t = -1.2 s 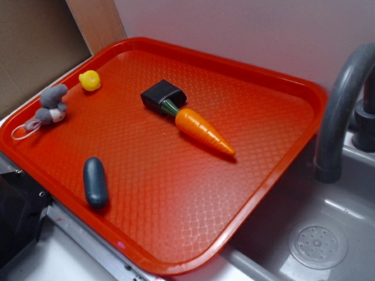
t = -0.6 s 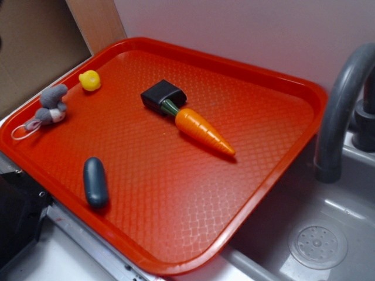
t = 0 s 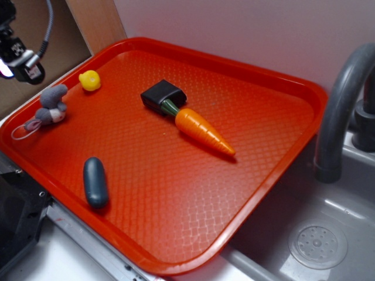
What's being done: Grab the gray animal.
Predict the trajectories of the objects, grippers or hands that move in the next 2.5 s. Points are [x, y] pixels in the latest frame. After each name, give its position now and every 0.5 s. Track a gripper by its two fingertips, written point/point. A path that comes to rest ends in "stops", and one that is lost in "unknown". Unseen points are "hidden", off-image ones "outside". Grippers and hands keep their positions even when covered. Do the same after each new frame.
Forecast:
gray plush bunny: [49, 109] [49, 109] [50, 108] [48, 95] [45, 75] [49, 37]
robot's right gripper: [13, 71]/[36, 75] [16, 77]/[43, 86] [39, 101]/[65, 107] [49, 104]/[75, 114] [39, 81]/[60, 88] [37, 43]/[58, 50]

